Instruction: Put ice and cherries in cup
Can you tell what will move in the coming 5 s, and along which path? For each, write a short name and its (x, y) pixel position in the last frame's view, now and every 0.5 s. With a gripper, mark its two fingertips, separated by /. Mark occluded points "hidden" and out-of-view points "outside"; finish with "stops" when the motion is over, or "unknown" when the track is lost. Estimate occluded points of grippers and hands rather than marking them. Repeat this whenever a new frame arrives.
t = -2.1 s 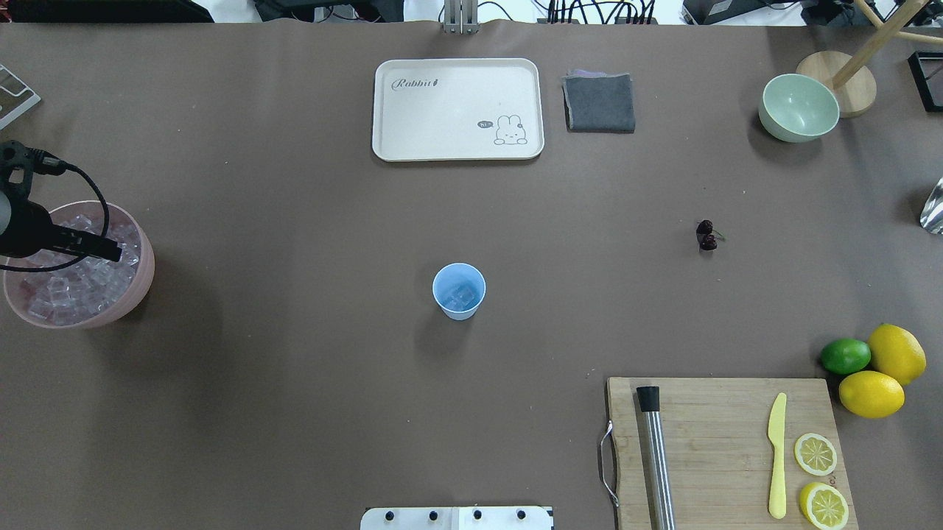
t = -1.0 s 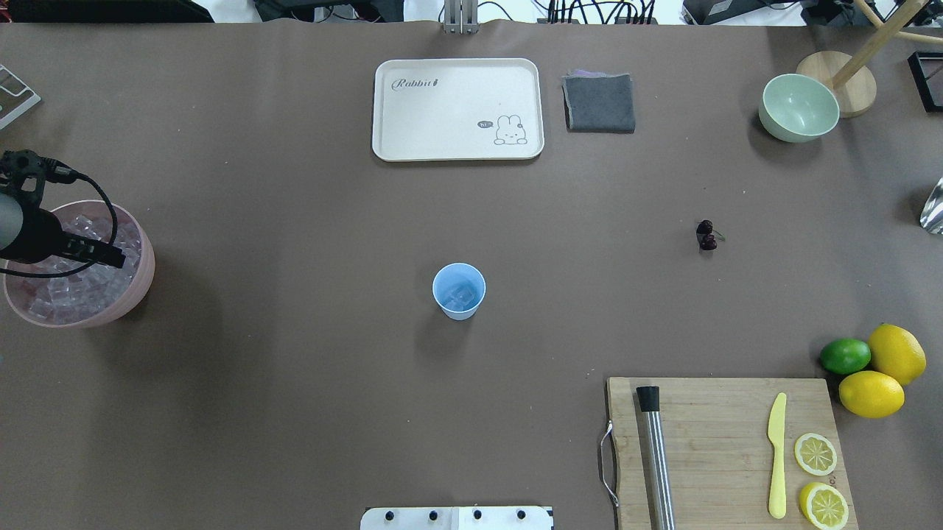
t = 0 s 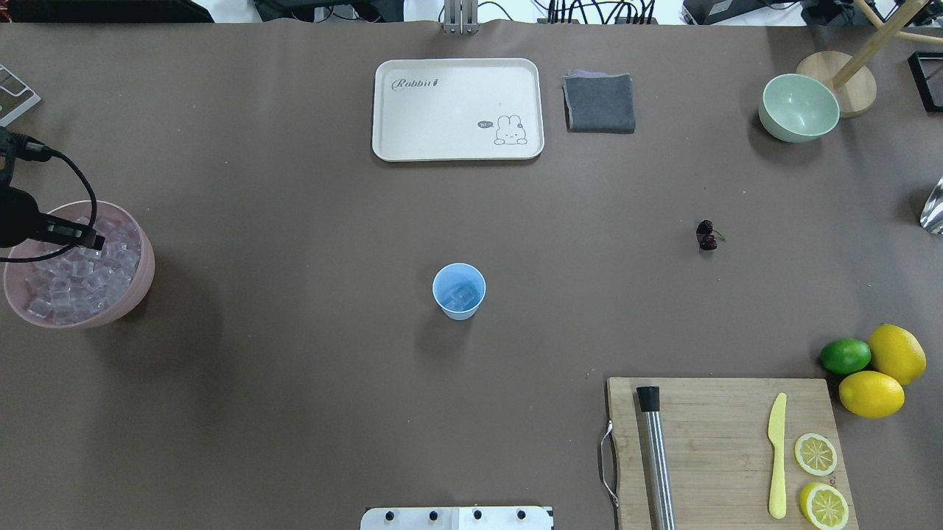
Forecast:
clear ice cube: (97, 244) (171, 189) (261, 159) (394, 208) (472, 261) (468, 285) (465, 297) stops
robot's left gripper: (88, 237)/(100, 240) (125, 178)/(138, 180) (303, 156)/(317, 155) (423, 226)/(438, 225) (455, 264)/(469, 264) (445, 274)/(475, 274) (353, 221)/(418, 225) (267, 147)/(336, 148) (253, 132)/(321, 131) (226, 127)/(294, 126) (205, 112)/(274, 110)
robot's right gripper: outside outside outside outside outside outside outside (831, 179)/(883, 171) (774, 184)/(825, 173) (714, 201)/(763, 194) (685, 231)/(734, 226)

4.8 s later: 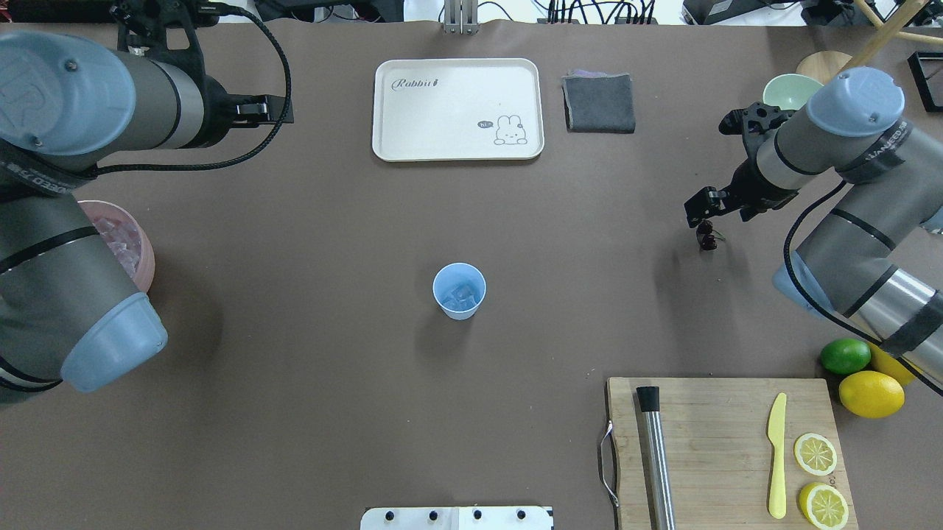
dark red cherries: (707, 236) (707, 236) (702, 235) (640, 226) (577, 217) (516, 212) (480, 253) (449, 289) stops
robot's left gripper: (211, 117)/(280, 115) (203, 110)/(272, 108) (203, 110)/(272, 108) (200, 108)/(269, 106) (151, 98)/(222, 97) (30, 95)/(106, 97) outside/(27, 99) outside outside outside outside
robot's right gripper: (692, 223)/(740, 218) (685, 234)/(732, 228) (696, 233)/(719, 230) (696, 221)/(703, 220) (641, 189)/(648, 189) (512, 192)/(520, 191) (457, 238)/(464, 236) (448, 276)/(456, 274) (448, 279)/(470, 273) (484, 254)/(544, 244) (651, 184)/(717, 172)

